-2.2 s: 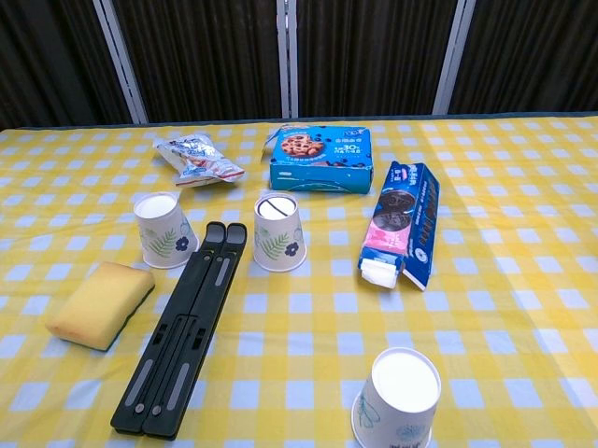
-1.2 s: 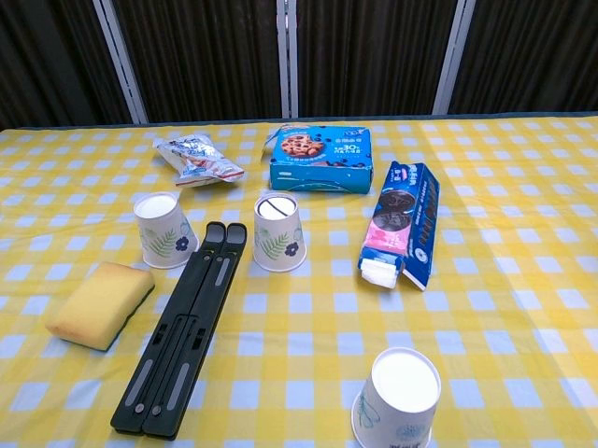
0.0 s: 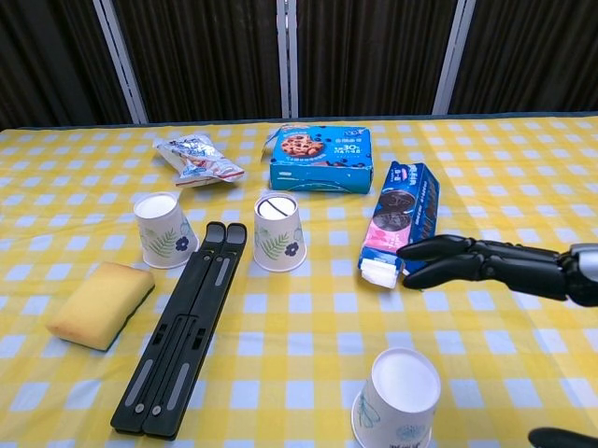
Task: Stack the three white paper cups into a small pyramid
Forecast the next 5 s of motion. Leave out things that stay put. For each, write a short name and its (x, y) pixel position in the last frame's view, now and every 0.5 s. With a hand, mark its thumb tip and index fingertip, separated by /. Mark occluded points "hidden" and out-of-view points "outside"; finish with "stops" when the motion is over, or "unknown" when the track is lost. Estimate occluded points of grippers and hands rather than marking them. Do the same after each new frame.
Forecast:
white paper cup with teal flower print: (396, 403) (396, 403) (396, 403) (396, 403) (396, 403) (403, 408) (409, 360) (393, 285) (369, 241) (351, 230) (343, 226)
right robot hand: (531, 436)/(405, 283) (492, 439)/(379, 302) (460, 435)/(363, 322) (449, 428)/(365, 333) (446, 431)/(368, 344) (443, 428)/(378, 360) (445, 372)/(389, 314) (421, 292)/(375, 241) (387, 243)/(353, 200) (362, 228)/(336, 191) (352, 224)/(330, 188)

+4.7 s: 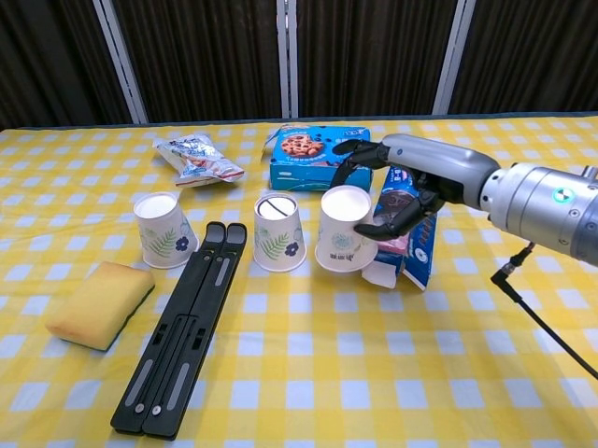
white paper cup with teal flower print: (346, 230) (342, 224) (338, 230) (334, 232) stops
right robot hand: (355, 228)/(331, 191) (350, 222)/(329, 187) (344, 227)/(324, 192) (340, 231)/(320, 196) (336, 231)/(317, 197) (339, 231)/(317, 176) (443, 208)/(414, 129) outside outside outside outside
left robot hand: outside outside outside outside outside outside outside outside outside (72, 197)/(121, 141) (119, 218)/(161, 175)

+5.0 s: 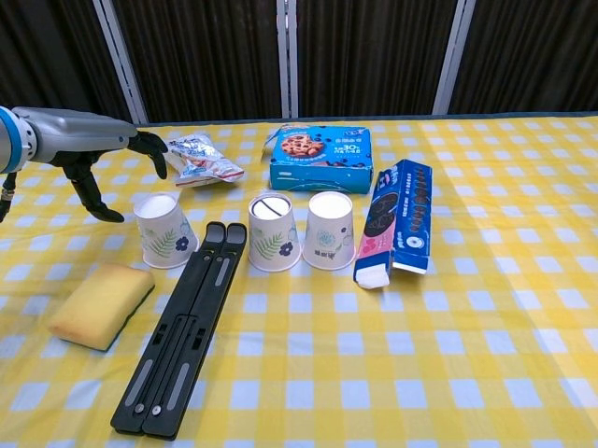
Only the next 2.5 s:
white paper cup with fern print: (164, 231) (164, 231) (171, 219) (234, 145) (297, 165) (306, 178)
left robot hand: (122, 219)/(163, 177) (139, 226)/(171, 193) (152, 214)/(183, 187) (212, 138)/(248, 103) (280, 159)/(314, 126) (296, 176)/(335, 137)

